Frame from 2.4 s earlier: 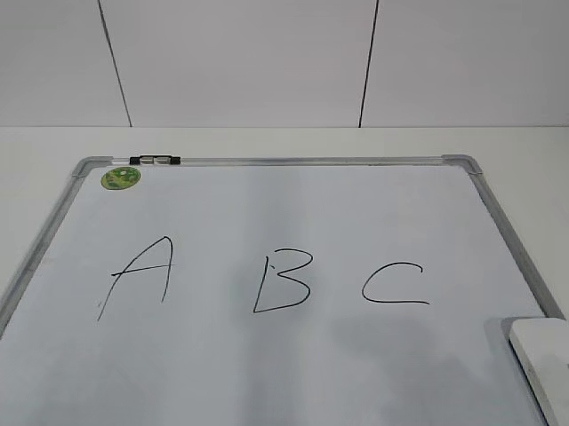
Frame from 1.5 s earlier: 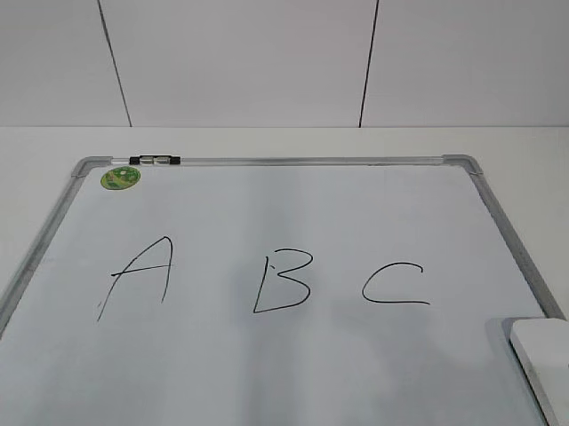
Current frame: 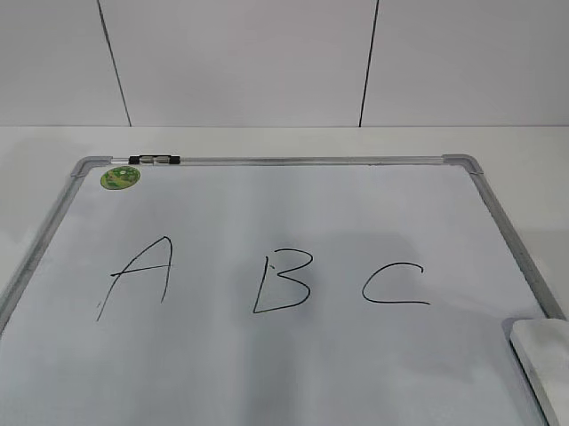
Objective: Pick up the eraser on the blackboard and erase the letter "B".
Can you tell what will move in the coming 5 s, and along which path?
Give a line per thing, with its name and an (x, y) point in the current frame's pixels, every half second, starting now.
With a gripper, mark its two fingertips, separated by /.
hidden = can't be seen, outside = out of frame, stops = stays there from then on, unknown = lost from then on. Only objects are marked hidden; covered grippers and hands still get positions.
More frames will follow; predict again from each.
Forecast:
robot's left gripper: (26, 167)/(49, 170) (67, 204)/(86, 208) (82, 215)/(100, 218) (86, 212)/(103, 214) (89, 216)/(102, 218) (96, 219)/(98, 219) stops
robot's right gripper: outside outside outside outside outside outside outside outside (541, 384)/outside (536, 386)/outside (547, 382)/outside

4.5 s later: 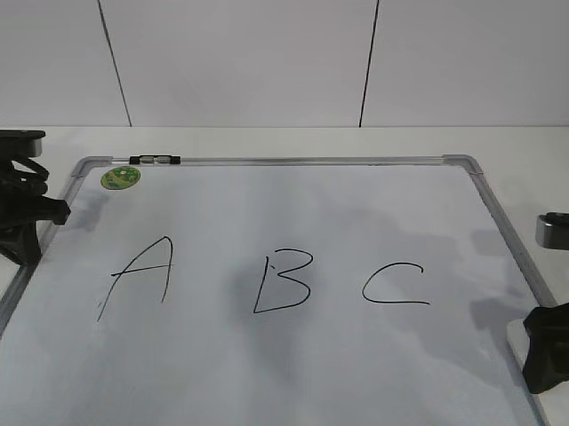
white eraser: (558, 378) (562, 376) (562, 376) (562, 376) (562, 376) (562, 376) (562, 376) (566, 365) (492, 323) (399, 275) (332, 249)
robot's right gripper: (536, 386)/outside (547, 381)/outside (548, 381)/outside (544, 376)/outside (540, 376)/outside (534, 390)/outside (538, 390)/outside (540, 381)/outside (502, 268)/(558, 269) (341, 229)/(387, 221) (298, 242)/(339, 233)

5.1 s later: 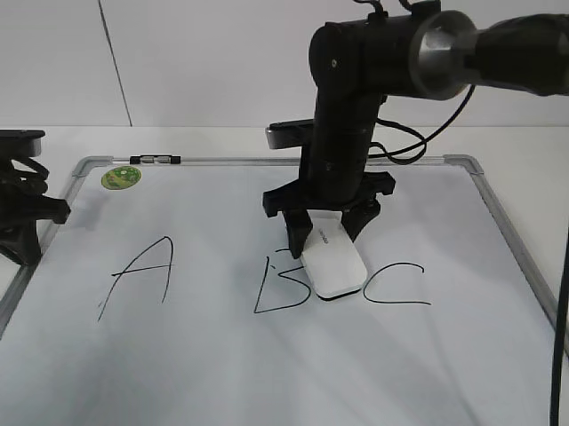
white eraser: (329, 254) (319, 261) (272, 296) (275, 291) (293, 275) (284, 282) (274, 289) (299, 270) (330, 226) (338, 181) (471, 195)
robot's right gripper: (295, 246)/(335, 238) (290, 253)/(329, 242) (225, 299)/(267, 279) (225, 301)/(267, 280) (307, 245)/(347, 236) (285, 256)/(324, 241) (225, 298)/(266, 276) (294, 247)/(334, 240) (300, 236)/(340, 232) (306, 170)/(347, 166) (431, 187)/(478, 183)

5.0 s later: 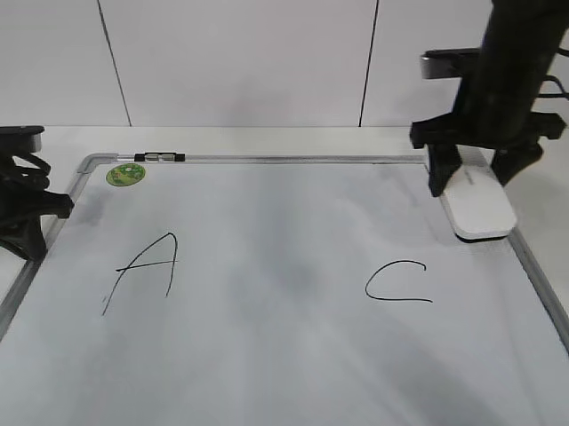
white eraser: (471, 195) (524, 229) (511, 234) (498, 238) (506, 238) (504, 239) (501, 243) stops
robot's left gripper: (105, 216)/(106, 216) (105, 216)/(106, 216) (105, 216)/(107, 216) (105, 216)/(107, 216) (105, 216)/(107, 216) (105, 216)/(107, 216) (105, 216)/(107, 216) (105, 216)/(107, 216) (96, 215)/(112, 216) (90, 186)/(111, 188) (60, 124)/(82, 126)
robot's right gripper: (431, 187)/(478, 183) (490, 222)/(539, 221) (474, 228)/(519, 228) (464, 231)/(507, 231) (477, 232)/(520, 235) (475, 232)/(517, 235) (469, 232)/(521, 236) (469, 176)/(519, 181) (472, 152)/(519, 159) (482, 128)/(531, 135) (535, 75)/outside

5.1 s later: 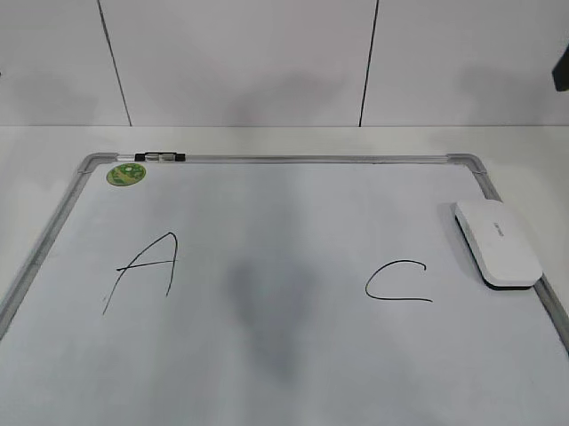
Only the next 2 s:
robot's left gripper: (51, 105)/(74, 106) outside outside stops
robot's right gripper: (558, 78)/outside outside outside outside outside

